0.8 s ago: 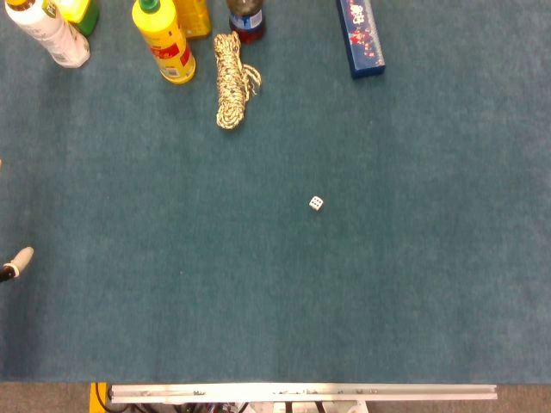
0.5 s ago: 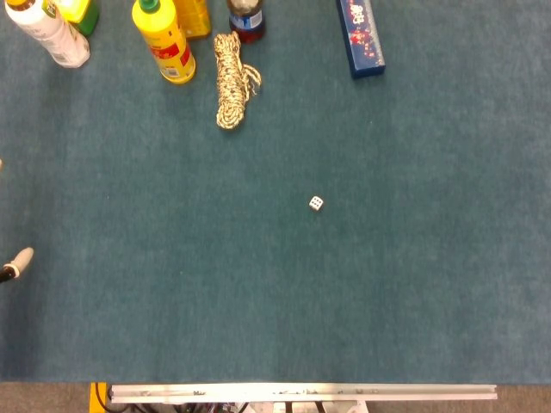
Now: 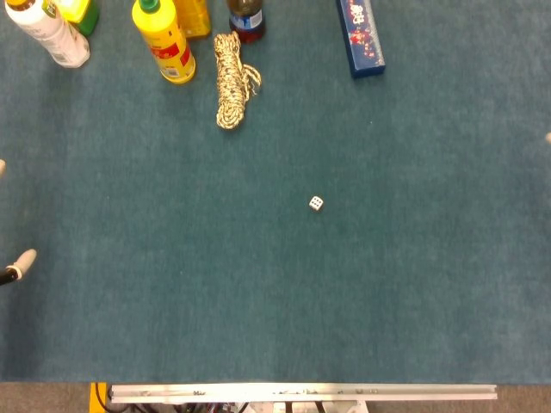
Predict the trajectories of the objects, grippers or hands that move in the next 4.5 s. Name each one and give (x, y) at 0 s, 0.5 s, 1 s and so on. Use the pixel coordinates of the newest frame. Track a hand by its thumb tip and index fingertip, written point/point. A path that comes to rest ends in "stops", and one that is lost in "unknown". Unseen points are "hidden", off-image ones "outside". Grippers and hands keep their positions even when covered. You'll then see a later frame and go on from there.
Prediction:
small white die: (316, 203) (316, 203) (316, 203) (316, 203) (316, 203) (319, 198) (322, 191) (323, 187) (321, 183) (320, 178)
left robot hand: (34, 251)/(3, 163) (30, 251)/(0, 164) (27, 250)/(0, 163) (21, 251)/(0, 164) (16, 253)/(0, 166) (14, 253)/(0, 166) stops
right robot hand: (549, 179)/(547, 138) (468, 182)/(426, 148) (393, 194)/(357, 174) (351, 222)/(320, 208) (338, 227)/(312, 213) (340, 220)/(315, 206) (345, 211)/(320, 197) (349, 209)/(324, 196) (347, 204)/(322, 191) (346, 192)/(321, 176)

